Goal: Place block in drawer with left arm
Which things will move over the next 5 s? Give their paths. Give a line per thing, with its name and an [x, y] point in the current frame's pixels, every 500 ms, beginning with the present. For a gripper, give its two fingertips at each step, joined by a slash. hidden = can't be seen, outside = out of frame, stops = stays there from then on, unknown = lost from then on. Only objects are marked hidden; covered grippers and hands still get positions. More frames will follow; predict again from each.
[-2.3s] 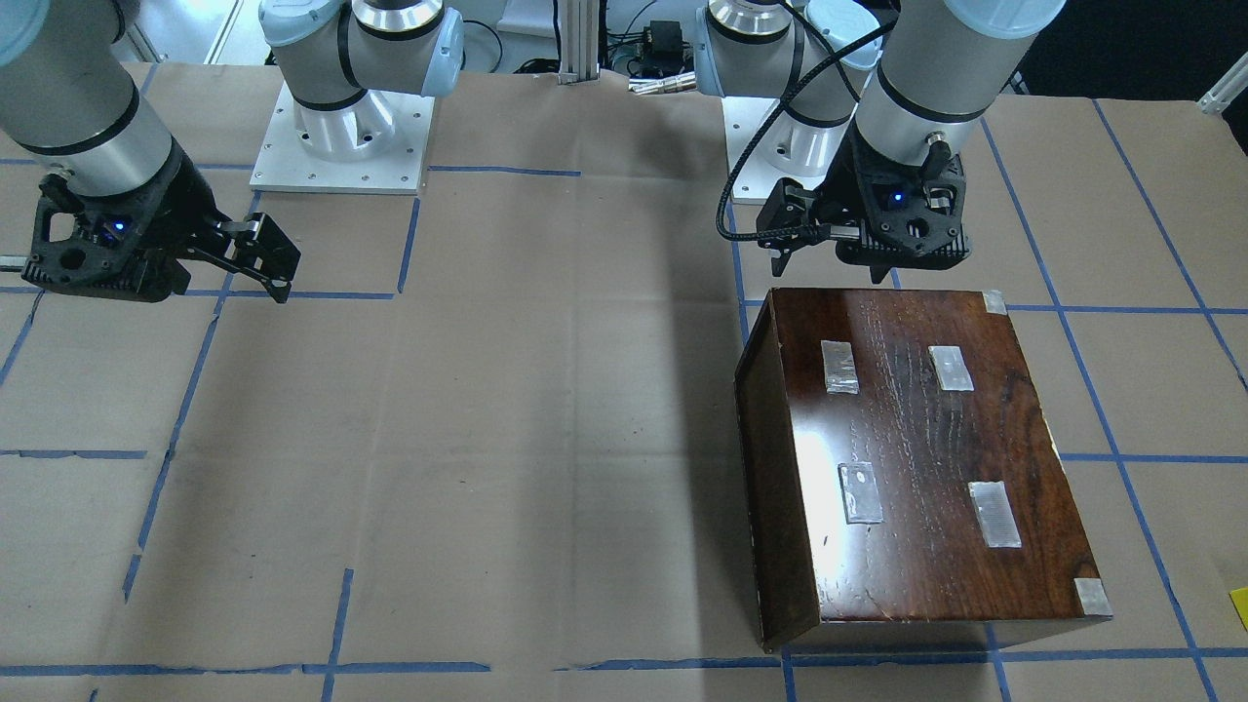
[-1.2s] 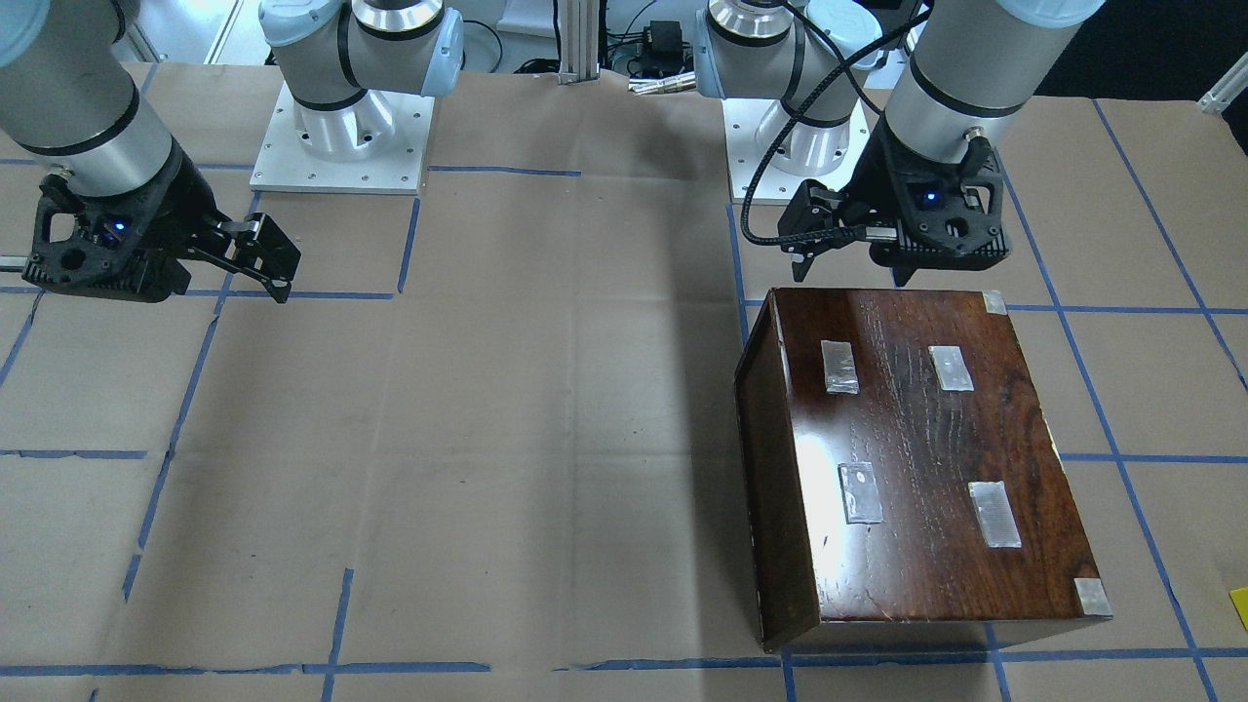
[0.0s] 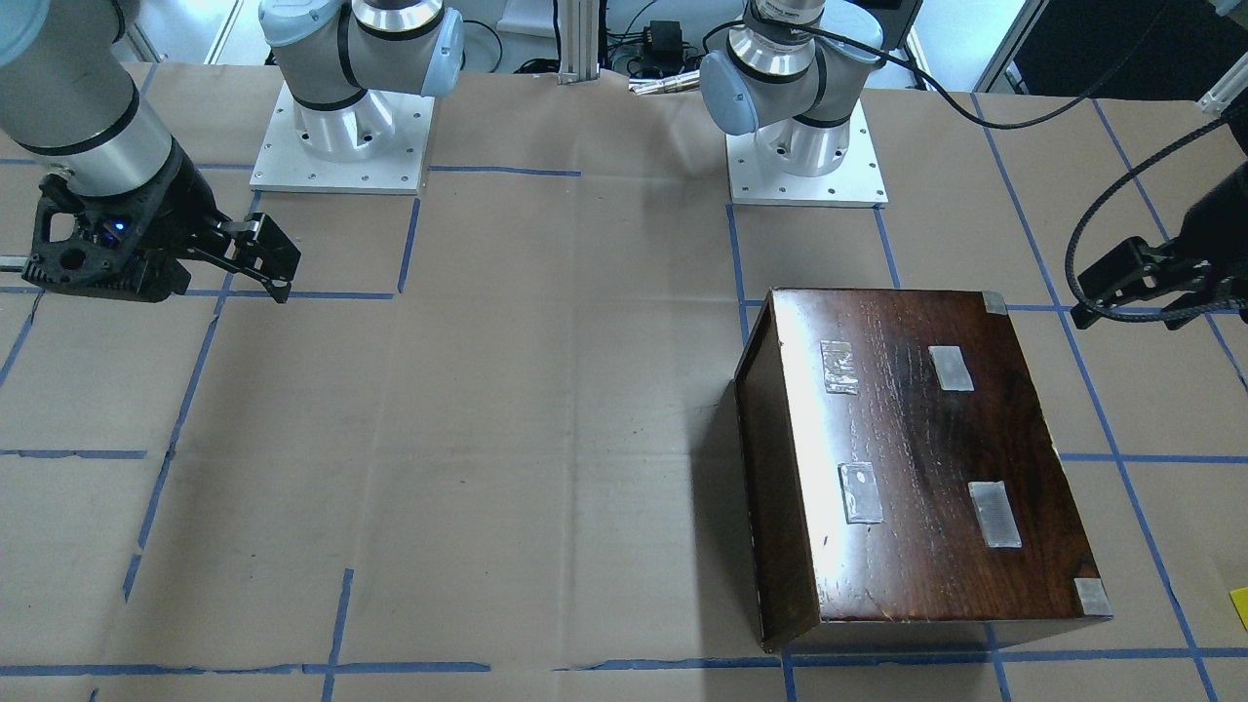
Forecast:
wooden drawer with white handle: hidden hidden hidden hidden hidden hidden hidden hidden [1051, 464] [1075, 464] [1087, 464]
robot's left gripper: [1161, 323]/[1077, 322] [1195, 355]/[1120, 350] [1164, 387]/[1098, 380] [1136, 418]/[1076, 410] [1118, 441]/[1062, 433] [1104, 454]/[1050, 446] [1094, 463]/[1041, 456] [1101, 470]/[1048, 464] [1120, 471]/[1066, 464] [1148, 459]/[1096, 452] [1169, 447]/[1117, 439]

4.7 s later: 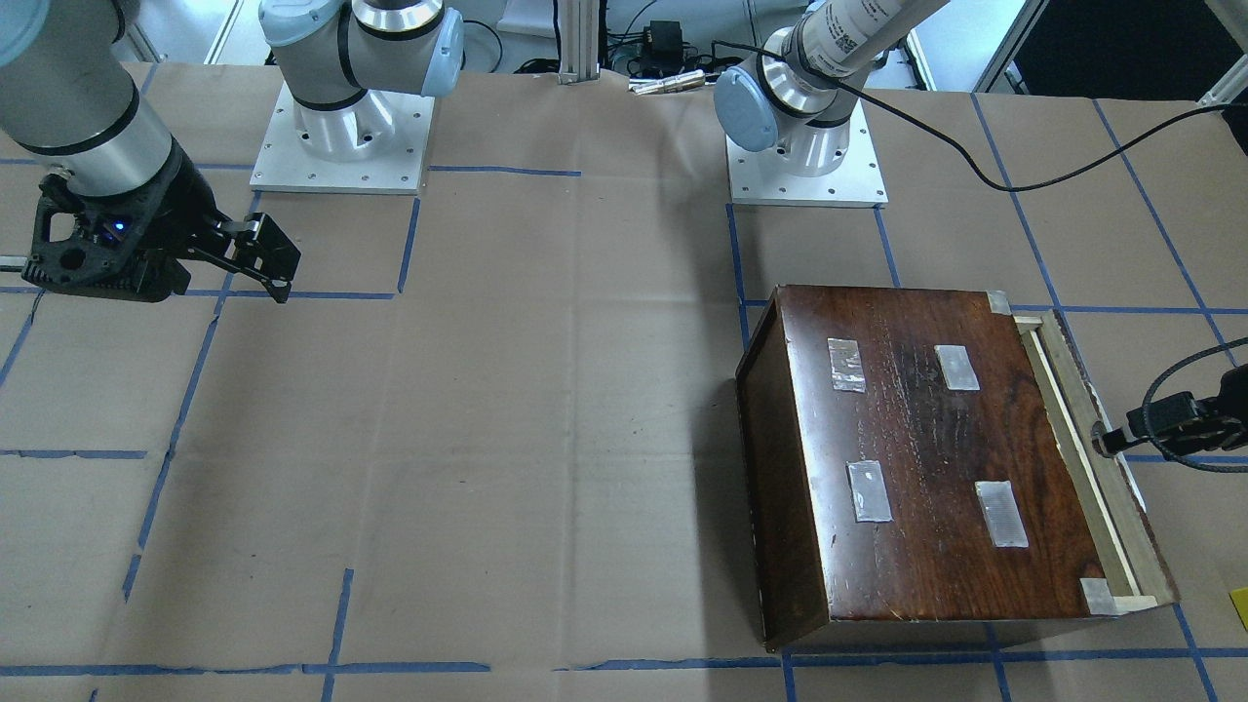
robot's left gripper: [1158, 453]/[1106, 446] [1173, 445]/[1120, 437] [1175, 444]/[1122, 436] [1176, 443]/[1123, 435] [1182, 441]/[1129, 433] [1239, 436]/[1182, 427] outside outside outside outside outside/[1239, 607]

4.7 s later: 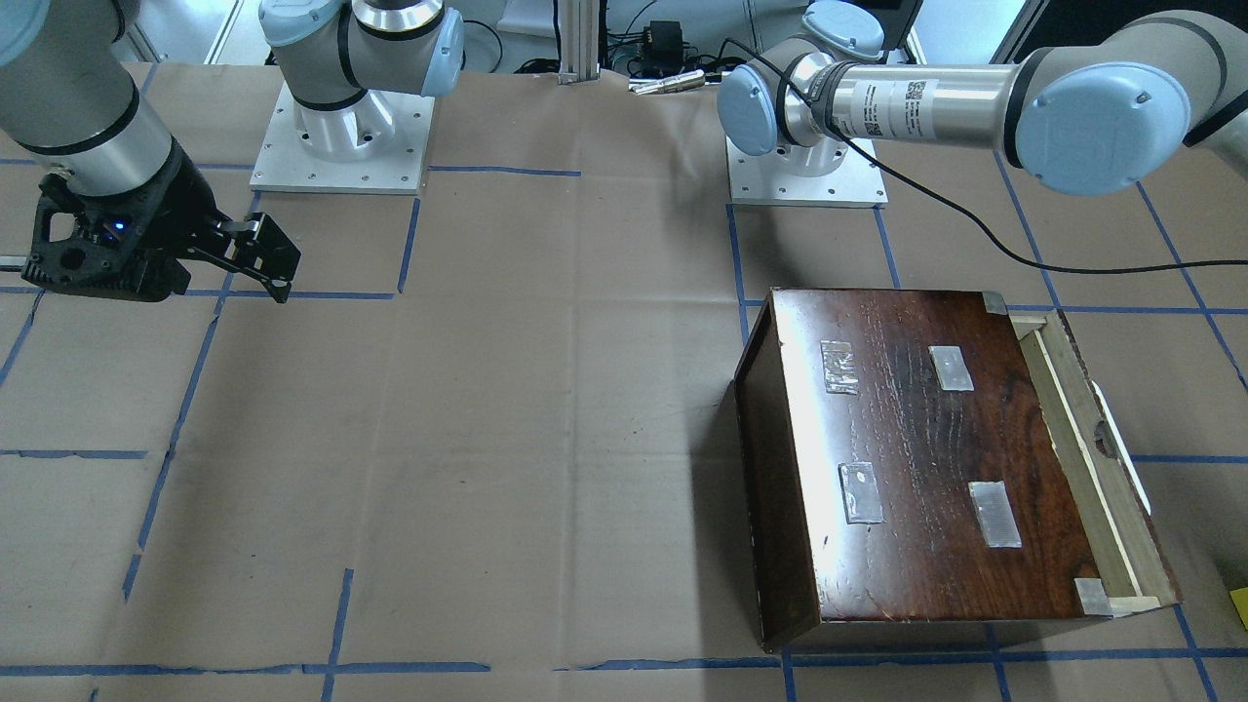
yellow block: [1244, 608] [1244, 608] [1244, 608] hidden hidden [1227, 404] [1160, 405] [1121, 414] [1106, 428] [1098, 438] [1100, 443]
robot's left gripper: outside outside/[1240, 611] outside outside outside outside/[1237, 420] [1174, 410]/[1131, 410] [1128, 428]/[1085, 430] [1119, 438]/[1076, 440] [1114, 446]/[1072, 449] [1112, 451]/[1070, 453]

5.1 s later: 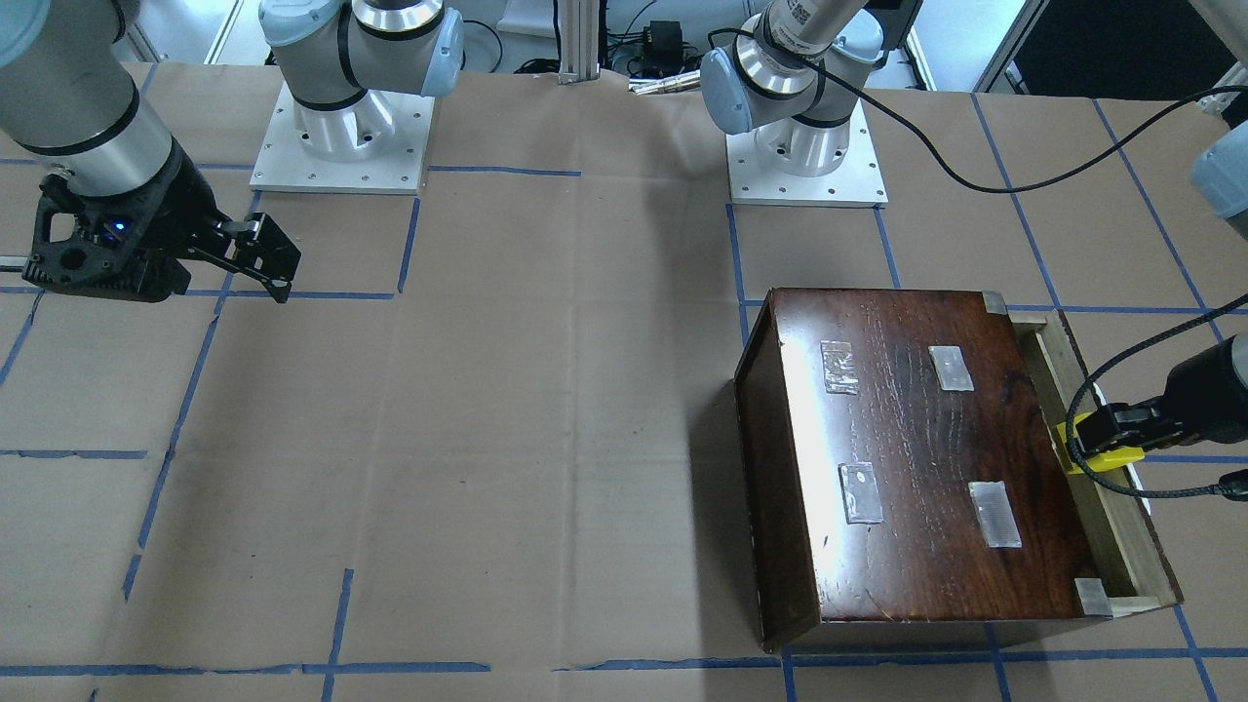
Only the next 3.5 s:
robot's left gripper: [1114, 451]/[1072, 453] [1159, 438]/[1083, 443] [1171, 407]/[1092, 413] [1144, 356]/[1065, 368] [1014, 329]/[931, 346] [890, 283]/[804, 294] [869, 264]/[784, 270] [868, 260]/[782, 263]

